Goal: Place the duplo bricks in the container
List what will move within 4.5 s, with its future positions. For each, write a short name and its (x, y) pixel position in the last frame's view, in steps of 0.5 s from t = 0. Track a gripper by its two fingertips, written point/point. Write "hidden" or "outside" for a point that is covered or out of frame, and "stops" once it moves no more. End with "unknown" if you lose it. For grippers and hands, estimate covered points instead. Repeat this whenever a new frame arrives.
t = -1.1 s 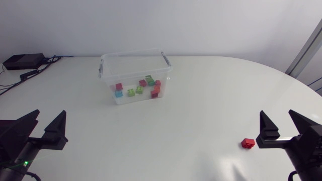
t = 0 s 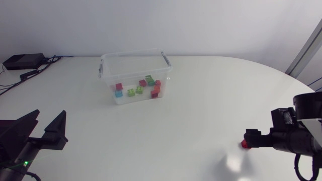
red duplo brick: (248, 143) hidden (247, 143) hidden (208, 75) (160, 54) (125, 85) stops
right gripper: (245, 136)/(271, 135) (237, 141)/(262, 139) (242, 142)/(254, 141) (230, 130)/(242, 129) (202, 72)/(215, 71) (184, 26)/(202, 25) (203, 39)/(228, 37) (225, 77)/(251, 74) (240, 97)/(266, 93) (251, 106)/(278, 105)

